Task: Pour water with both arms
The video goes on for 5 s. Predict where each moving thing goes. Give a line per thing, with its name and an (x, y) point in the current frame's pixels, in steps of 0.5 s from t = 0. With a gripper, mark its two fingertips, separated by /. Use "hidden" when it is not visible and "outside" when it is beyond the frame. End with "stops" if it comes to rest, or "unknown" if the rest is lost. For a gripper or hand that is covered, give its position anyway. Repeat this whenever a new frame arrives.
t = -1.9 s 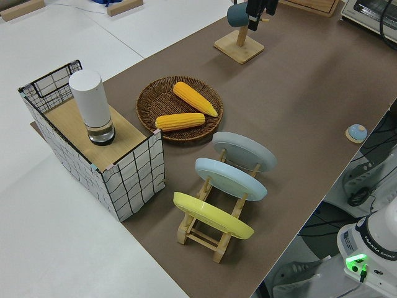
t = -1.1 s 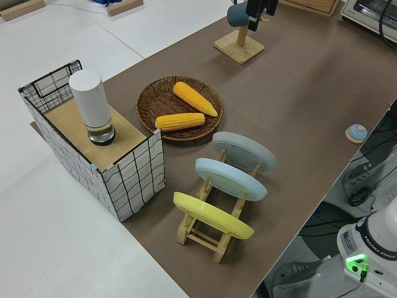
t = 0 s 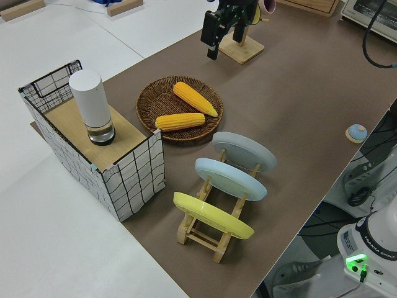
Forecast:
robot's left gripper: (238, 41)/(215, 56) (211, 68)/(181, 85) (190, 97)/(154, 115) (173, 106)/(134, 124) (147, 102)/(107, 122) (123, 101)/(87, 124) (110, 99)/(77, 124) (108, 95)/(74, 118) (108, 99)/(75, 121) (106, 98)/(73, 120) (108, 96)/(74, 116)
robot's right gripper: outside outside outside outside outside outside outside outside/(271, 0) outside/(269, 3) outside/(268, 1) outside/(268, 0)

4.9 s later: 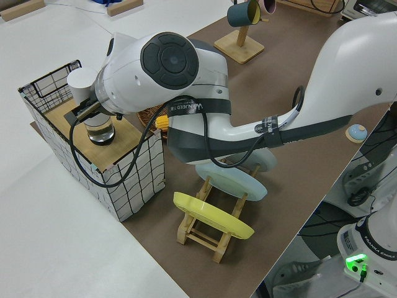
robot's left gripper: (108, 96)/(75, 116) (107, 98)/(73, 118) (100, 104)/(78, 117) stops

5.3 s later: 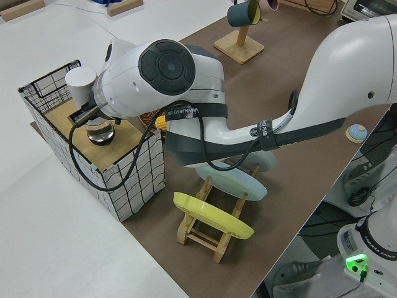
clear water bottle with white sleeve: (91, 107) (91, 106) (90, 106) (90, 102) (91, 91) (93, 80) (101, 68) (117, 53) (139, 45) (162, 45) (189, 47)
robot's left gripper: (100, 104)/(78, 117) (100, 104)/(78, 117) (100, 104)/(78, 117) (97, 100)/(75, 114) (97, 92)/(75, 106) (102, 79)/(79, 93) (109, 66)/(87, 80) (125, 53)/(102, 68) (148, 43)/(127, 57) (170, 45)/(152, 59) (194, 45)/(178, 58)

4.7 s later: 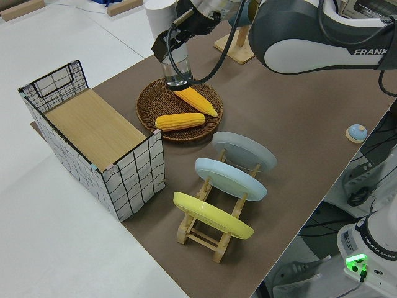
clear water bottle with white sleeve: (169, 45) (199, 48) (228, 52) (244, 59) (257, 67) (266, 76) (269, 82) (269, 84) stops
pink mug: hidden hidden hidden hidden hidden hidden (281, 71) (275, 82) (267, 94) stops
robot's left gripper: (178, 44)/(160, 58) (203, 44)/(188, 57) (231, 52)/(217, 64) (248, 60)/(235, 71) (259, 68)/(247, 78) (268, 76)/(256, 87) (271, 83)/(259, 94) stops
robot's right gripper: outside outside outside (313, 5)/(312, 5) (300, 31)/(300, 31) (288, 63)/(288, 63) (284, 78)/(283, 78) (279, 86)/(278, 87) (280, 84)/(276, 87) (285, 73)/(273, 78) (298, 46)/(287, 55)

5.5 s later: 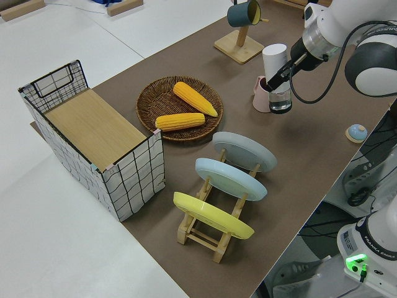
clear water bottle with white sleeve: (278, 79) (287, 82) (297, 84) (306, 87) (302, 91) (299, 95) (296, 97) (294, 97) stops
robot's left gripper: (280, 80)/(268, 90) (287, 80)/(275, 90) (298, 85)/(286, 94) (307, 87)/(295, 95) (305, 95)/(293, 103) (299, 100)/(288, 108) (300, 98)/(288, 106) (298, 98)/(286, 106) stops
robot's right gripper: (308, 6)/(304, 19) outside outside outside outside stops

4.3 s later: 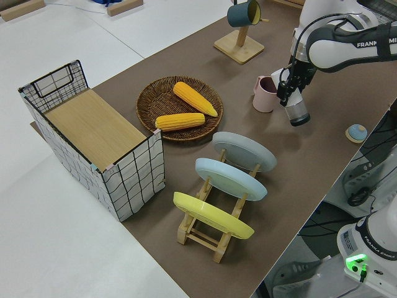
clear water bottle with white sleeve: (291, 97) (292, 97) (294, 97) (295, 97) (297, 96) (299, 96) (300, 96) stops
robot's left gripper: (295, 97)/(283, 105) (297, 98)/(285, 105) (297, 97)/(285, 105) (299, 97)/(287, 104) (302, 98)/(290, 106) (303, 98)/(291, 105) (304, 97)/(292, 105) stops

